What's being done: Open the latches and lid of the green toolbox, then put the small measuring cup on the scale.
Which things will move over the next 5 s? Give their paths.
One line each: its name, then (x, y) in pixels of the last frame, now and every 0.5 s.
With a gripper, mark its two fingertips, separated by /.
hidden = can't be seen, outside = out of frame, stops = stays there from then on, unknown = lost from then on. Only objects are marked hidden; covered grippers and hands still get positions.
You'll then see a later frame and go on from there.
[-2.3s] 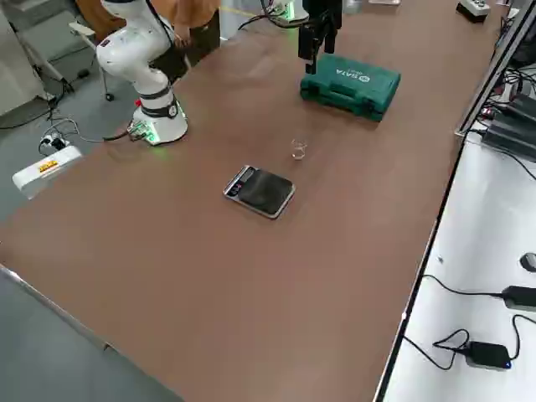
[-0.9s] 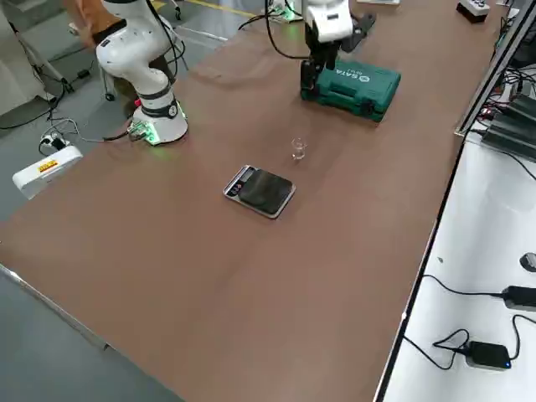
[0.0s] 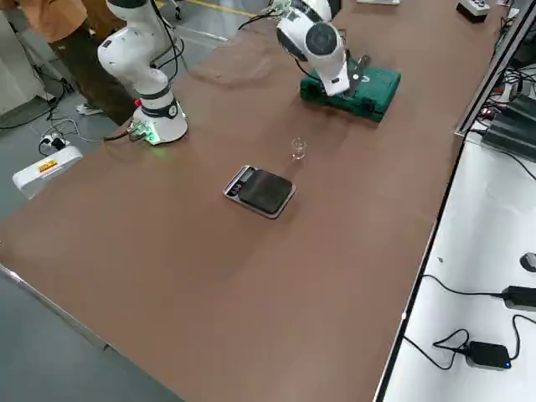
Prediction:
robot's left gripper: outside (391, 9)/(391, 9) (384, 19)/(384, 19) (384, 29)/(384, 29) (384, 29)/(384, 29) (384, 30)/(384, 30) (384, 30)/(384, 30) (384, 30)/(384, 30) (386, 28)/(386, 28) stops
robot's right gripper: (330, 91)/(343, 67) (330, 104)/(338, 79) (332, 100)/(339, 78) (334, 98)/(342, 76) (336, 101)/(344, 79) (336, 99)/(344, 80) (338, 98)/(343, 85) (341, 95)/(343, 90) (348, 89)/(350, 83) (351, 82)/(353, 77) (353, 75)/(356, 68)

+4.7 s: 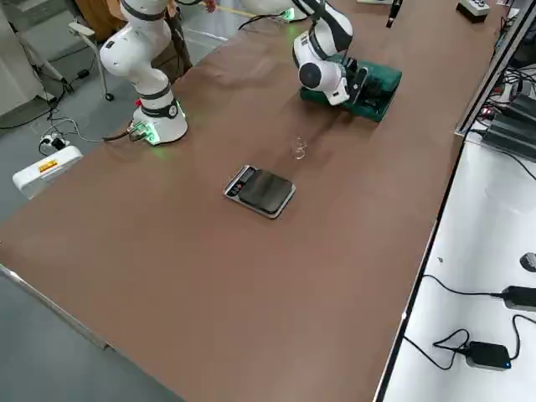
green toolbox: (351, 85) (351, 83) (352, 81) (354, 76) (357, 70) (359, 66) (360, 63) (362, 61) stops
robot's left gripper: (389, 26)/(389, 26) (385, 27)/(385, 27) (380, 29)/(380, 29) (378, 25)/(378, 25) (376, 20)/(376, 20) (375, 17)/(375, 17) (374, 16)/(374, 16) (373, 14)/(373, 14) (375, 9)/(375, 9) (378, 7)/(378, 7) (383, 10)/(383, 10)
robot's right gripper: (352, 80)/(354, 74) (354, 69)/(358, 62) (353, 58)/(358, 50) (354, 46)/(361, 34) (356, 31)/(365, 16) (360, 17)/(369, 1) (360, 13)/outside (362, 9)/outside (367, 11)/outside (374, 26)/outside (368, 41)/(380, 14)

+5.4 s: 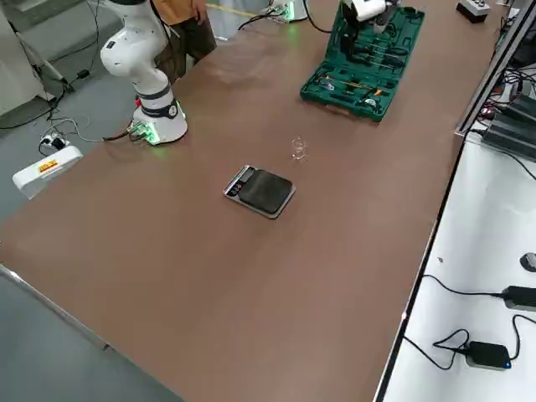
green toolbox: (363, 59) (363, 60) (362, 61) (361, 64) (361, 66) (359, 70) (357, 74) (355, 78) (354, 81) stops
robot's left gripper: (383, 15)/(383, 15) (383, 16)/(383, 16) (383, 17)/(383, 17) (385, 20)/(385, 20) (385, 26)/(385, 26) (384, 31)/(384, 31) (381, 37)/(381, 37) (379, 43)/(379, 43) (378, 44)/(378, 44) (379, 42)/(379, 42) (387, 24)/(387, 24)
robot's right gripper: (349, 54)/(361, 29) (326, 60)/(340, 42) (315, 46)/(334, 29) (312, 48)/(330, 32) (313, 76)/(328, 61) (305, 110)/(318, 95) (300, 126)/(312, 111) (300, 137)/(311, 123) (299, 139)/(309, 127) (299, 142)/(307, 132) (299, 144)/(306, 136)

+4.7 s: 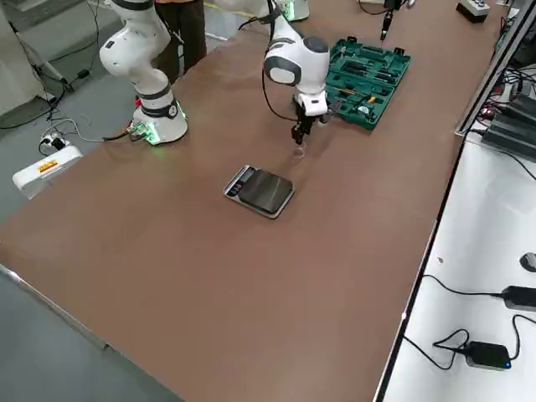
small clear measuring cup: (299, 149) (299, 149) (298, 149) (298, 149) (298, 149) (299, 147) (300, 145) (282, 164) (268, 180) stops
robot's left gripper: (382, 38)/(382, 38) (393, 4)/(393, 4) outside outside outside outside outside outside outside outside outside
robot's right gripper: (299, 143)/(307, 134) (299, 146)/(306, 139) (301, 145)/(304, 141) (301, 144)/(302, 143) (301, 144)/(302, 143) (302, 142)/(302, 141) (303, 140)/(304, 139) (282, 157)/(283, 156) (271, 174)/(272, 173) stops

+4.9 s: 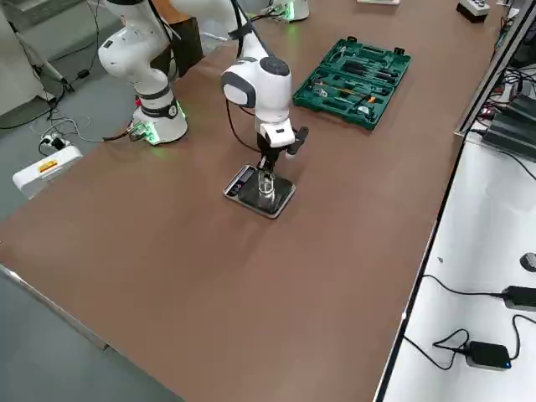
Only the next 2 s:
robot's right gripper: (268, 176)/(269, 175) (267, 178)/(270, 173) (267, 175)/(272, 168) (276, 168)/(282, 158) (295, 129)/(307, 110)

